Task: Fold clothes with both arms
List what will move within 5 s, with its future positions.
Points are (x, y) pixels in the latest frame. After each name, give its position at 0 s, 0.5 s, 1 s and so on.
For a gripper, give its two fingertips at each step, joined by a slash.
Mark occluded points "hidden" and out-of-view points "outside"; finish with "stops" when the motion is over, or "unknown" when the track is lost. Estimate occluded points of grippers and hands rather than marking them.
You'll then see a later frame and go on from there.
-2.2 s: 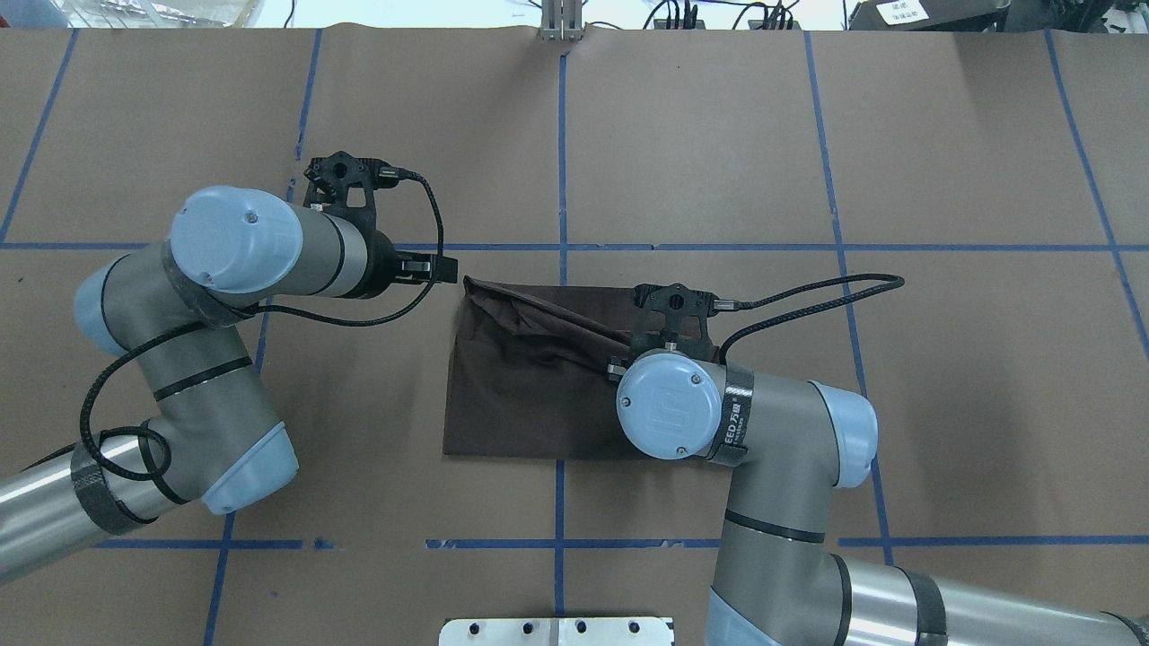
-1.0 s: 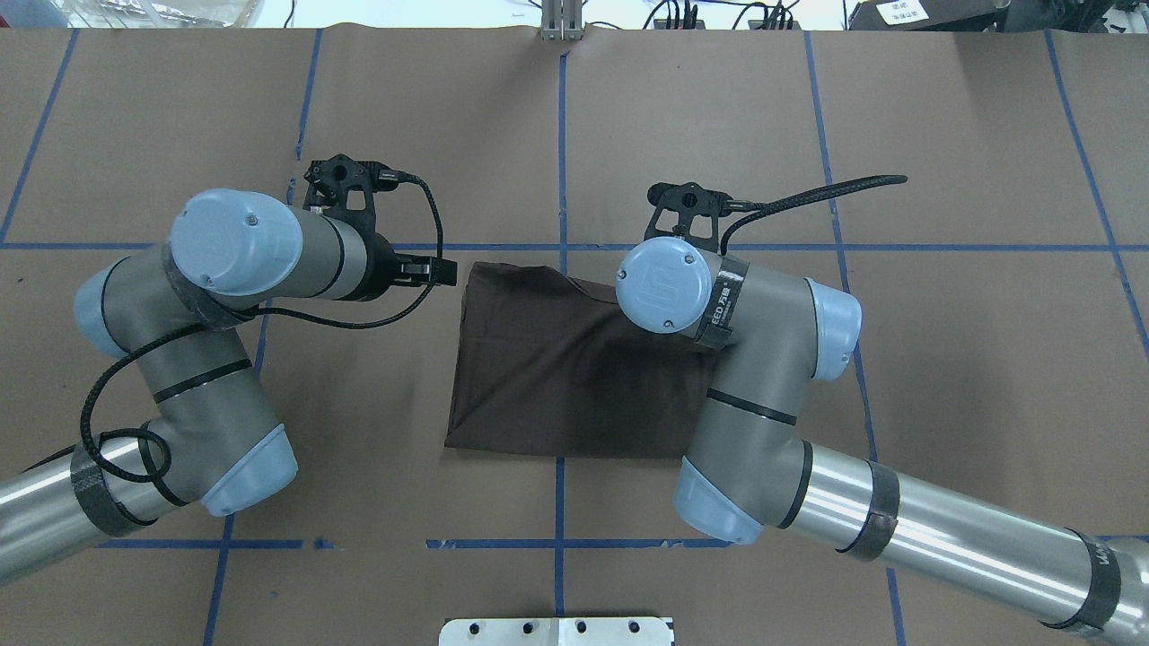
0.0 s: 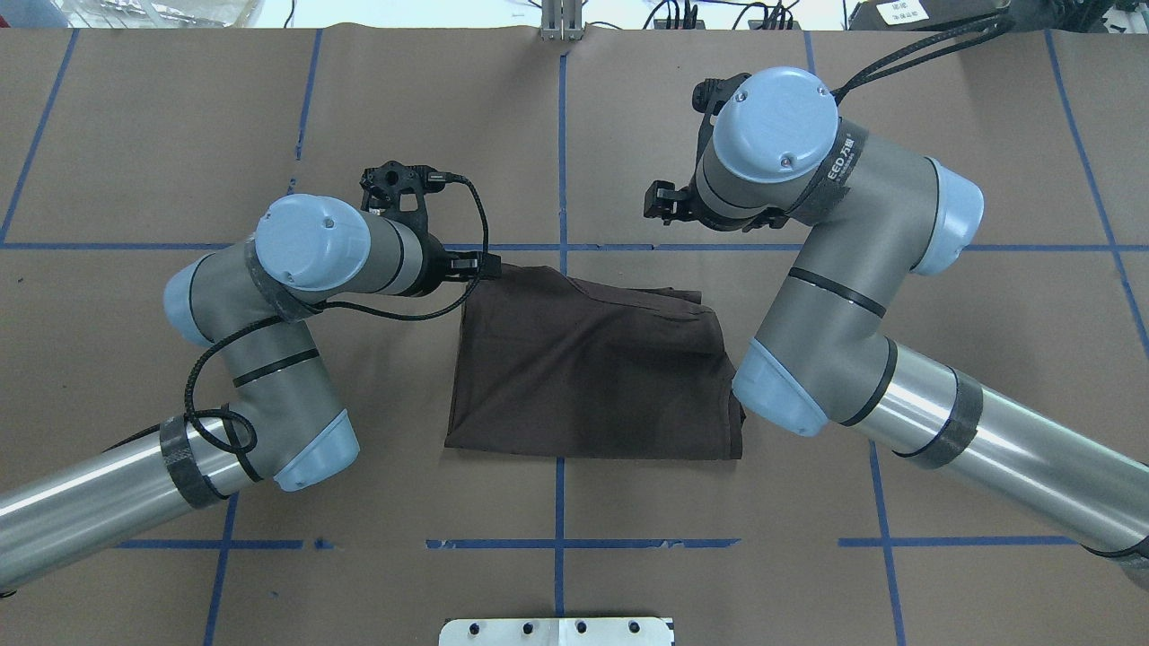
dark brown shirt: (591, 366) (591, 366) (590, 365) (583, 359) (575, 352) stops
robot's left gripper: (431, 273)/(492, 272) (466, 270)/(510, 266) (478, 267)/(502, 264) (473, 258)/(475, 258) (448, 261)/(450, 261) (416, 245)/(448, 244) (360, 219)/(417, 225) (356, 218)/(413, 225) (351, 221)/(408, 227) stops
robot's right gripper: (669, 219)/(741, 225) (673, 219)/(745, 225) (673, 219)/(745, 224) (676, 219)/(747, 225) (679, 221)/(751, 227) (670, 228)/(743, 234) (624, 289)/(696, 292) (622, 324)/(690, 322) (634, 318)/(699, 315) (659, 283)/(723, 279) (668, 237)/(733, 235)

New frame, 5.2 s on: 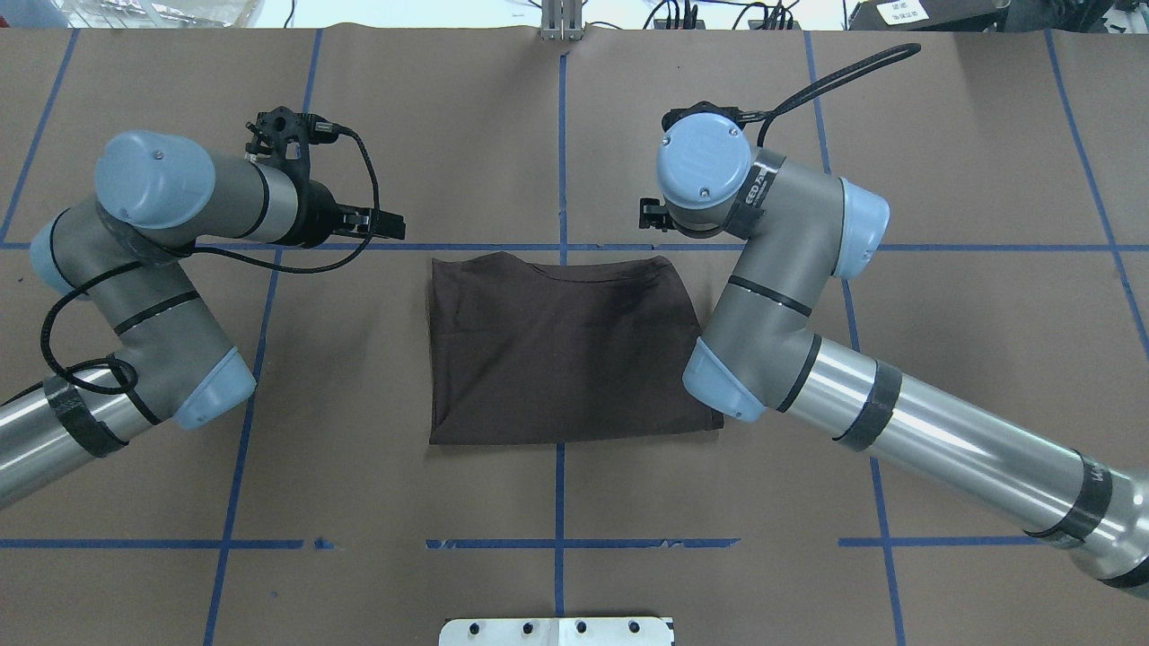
robot's left gripper: (344, 226)/(402, 232) (304, 243)/(362, 253) (153, 220)/(214, 247) outside outside outside outside outside outside stops
robot's right gripper: (669, 225)/(735, 225) (769, 190)/(840, 181) (1021, 178)/(1093, 151) outside outside outside outside outside stops

